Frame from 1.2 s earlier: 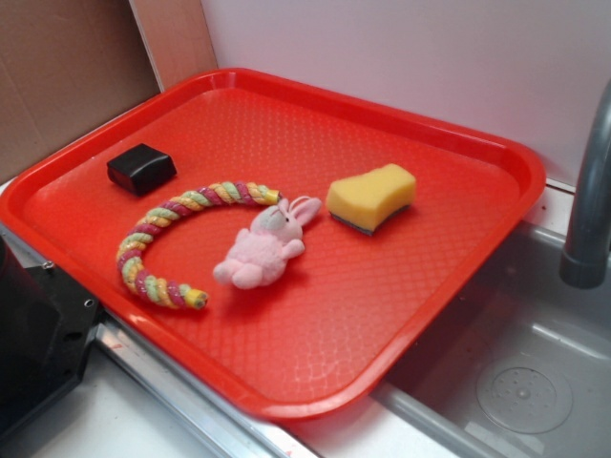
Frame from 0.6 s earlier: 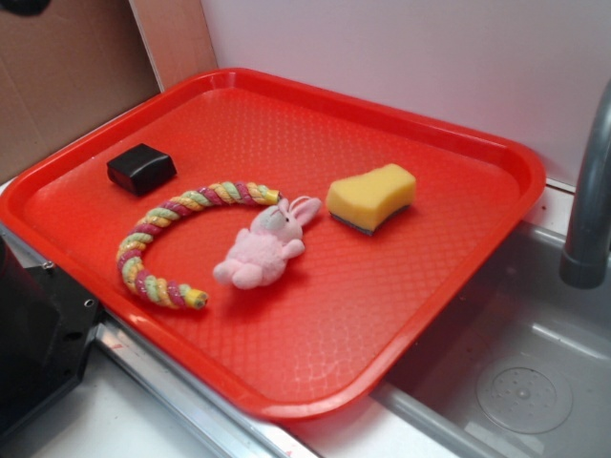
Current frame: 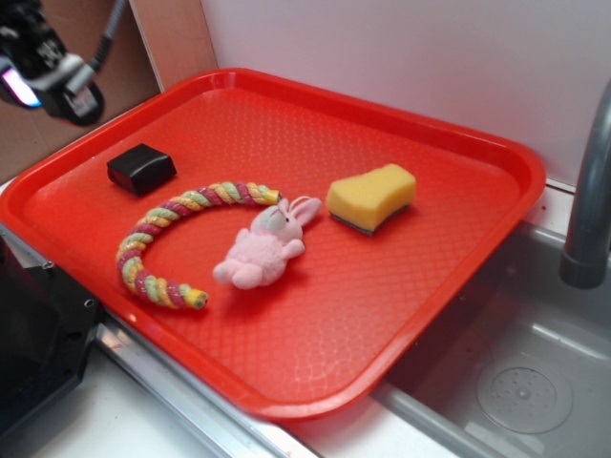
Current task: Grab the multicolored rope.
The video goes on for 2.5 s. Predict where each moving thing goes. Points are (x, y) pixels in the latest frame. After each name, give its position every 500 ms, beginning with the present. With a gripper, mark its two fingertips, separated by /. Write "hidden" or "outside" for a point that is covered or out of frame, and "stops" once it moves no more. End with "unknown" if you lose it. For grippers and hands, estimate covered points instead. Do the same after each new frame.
multicolored rope: (178, 238) (178, 238) (176, 236) (173, 234) (161, 170) (151, 107)
robot's right gripper: (46, 106)/(92, 118) (123, 180)/(170, 199) (152, 212)/(191, 230) (164, 217)/(184, 226) (152, 168)/(173, 174) (125, 24)/(151, 24)

